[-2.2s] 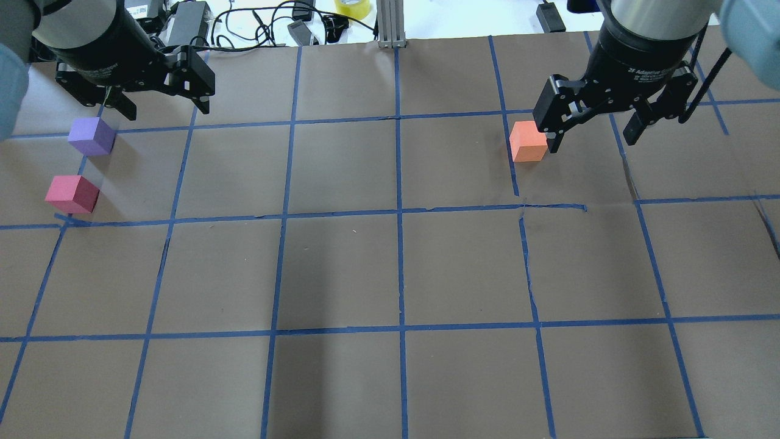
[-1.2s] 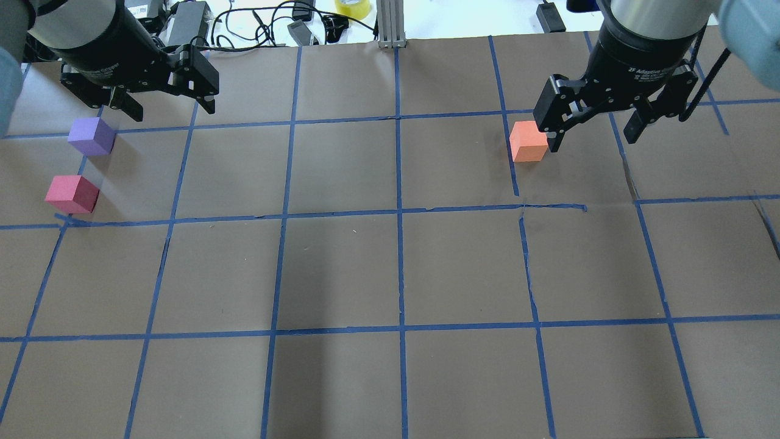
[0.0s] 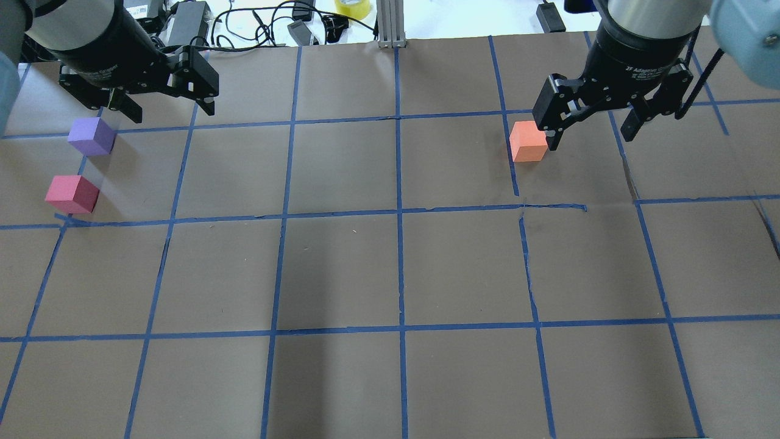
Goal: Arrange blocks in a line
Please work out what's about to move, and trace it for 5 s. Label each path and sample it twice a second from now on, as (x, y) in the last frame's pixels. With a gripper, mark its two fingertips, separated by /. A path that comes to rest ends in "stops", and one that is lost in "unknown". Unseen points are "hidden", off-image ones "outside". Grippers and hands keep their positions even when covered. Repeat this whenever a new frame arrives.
orange block: (529, 141) (529, 141) (529, 141) (529, 141) (529, 141) (529, 141) (529, 141) (529, 141) (529, 139) (503, 128) (465, 114)
robot's left gripper: (144, 117)/(211, 109) (145, 118)/(211, 110) (147, 123)/(212, 115) (153, 126)/(217, 117) (147, 123)/(213, 114) (146, 129)/(213, 119) (146, 133)/(214, 123) (144, 141)/(209, 130) (115, 118)/(182, 104) (116, 119)/(182, 105) (123, 126)/(189, 112)
robot's right gripper: (554, 142)/(623, 134) (555, 127)/(622, 120) (542, 122)/(602, 118) (521, 92)/(571, 89) (507, 98)/(550, 95) (508, 109)/(550, 106) (509, 128)/(550, 126) (510, 138)/(550, 136) (517, 138)/(546, 136) (513, 117)/(538, 116) (454, 109)/(478, 110)

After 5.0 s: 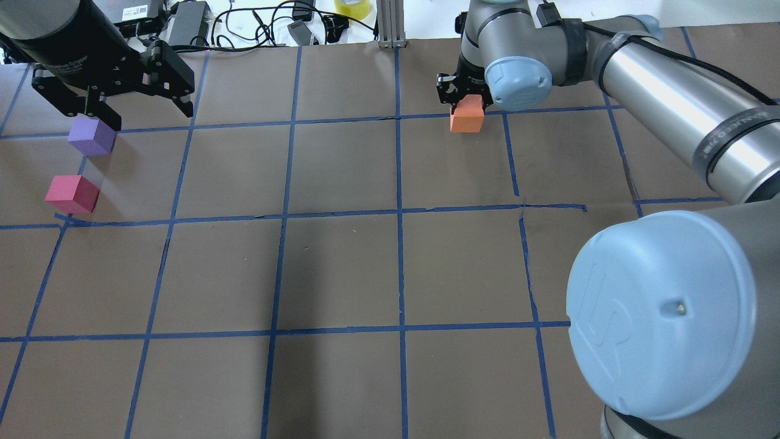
orange block: (467, 113) (404, 127) (379, 144) stops
robot's left gripper: (123, 126)/(189, 112) (122, 124)/(188, 111) (120, 123)/(186, 112) (129, 134)/(193, 123) (146, 115)/(205, 106) (193, 119)/(243, 111) (271, 126)/(315, 116) (329, 130)/(370, 118) (354, 136)/(394, 127) (357, 151)/(396, 144) (361, 152)/(393, 147)
robot's right gripper: (455, 109)/(480, 110) (386, 125)/(410, 126) (369, 142)/(392, 141) (359, 135)/(399, 136) (381, 112)/(425, 113) (455, 90)/(507, 89) (530, 111)/(588, 107) (549, 127)/(612, 121) (559, 148)/(627, 142) (572, 151)/(641, 142) (573, 152)/(641, 143)

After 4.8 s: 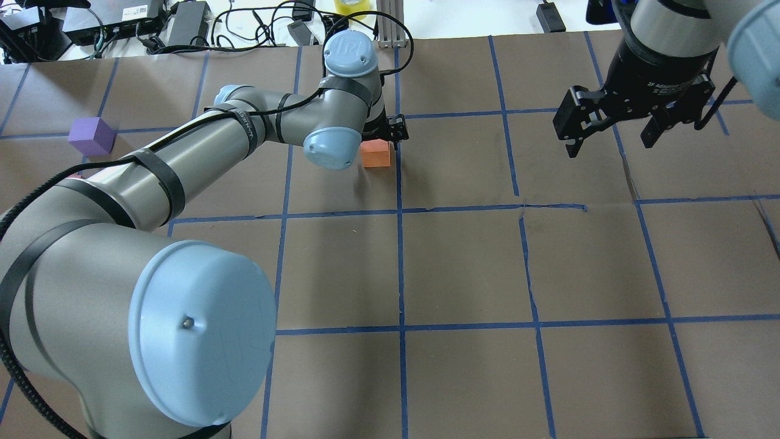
orange block: (375, 146) (368, 138) (325, 122) (234, 136) (133, 150) (63, 155) (52, 155) (59, 154) (64, 155) (67, 156) (71, 158)
robot's left gripper: (359, 153)/(395, 146) (365, 143)/(387, 139) (319, 127)/(341, 122) (224, 142)/(247, 139) (125, 156)/(149, 154) (47, 162)/(71, 161) (48, 158)/(71, 157) (56, 157)/(78, 155) (59, 159)/(81, 157) (63, 162)/(84, 160) (67, 165)/(88, 163)

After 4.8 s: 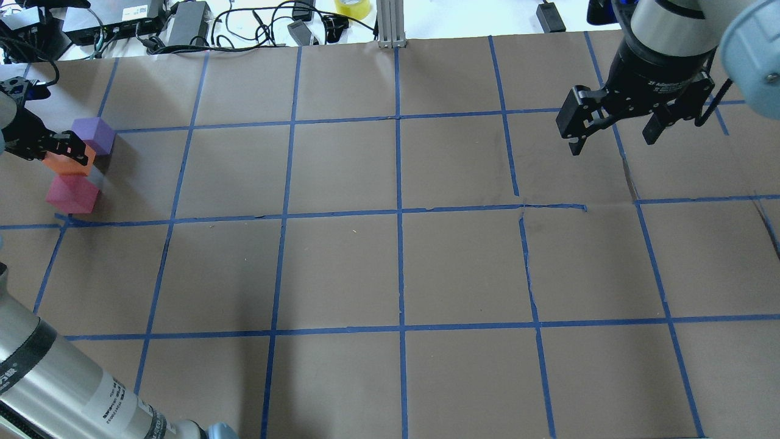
robot's left gripper: (65, 164)/(87, 162) (70, 168)/(92, 166) (76, 170)/(96, 168) (78, 171)/(98, 169) (79, 172)/(99, 170) (78, 171)/(99, 169) (79, 171)/(99, 169) (76, 171)/(100, 170) (62, 165)/(100, 164) (31, 140)/(74, 139) outside/(7, 120)

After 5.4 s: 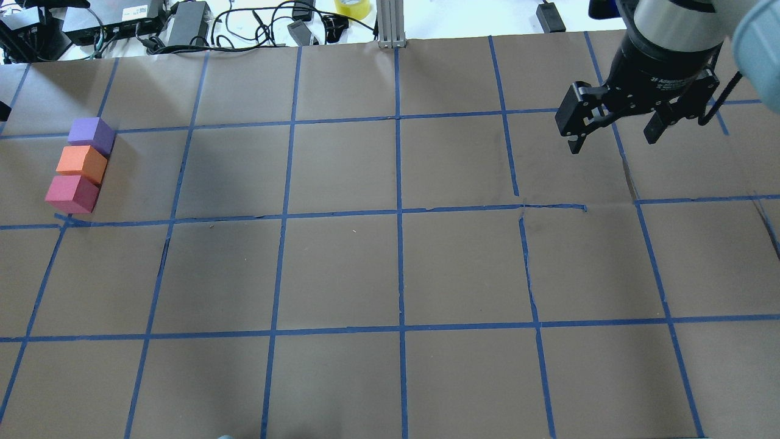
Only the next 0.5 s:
robot's left gripper: outside/(10, 116) (39, 109)/(100, 102)

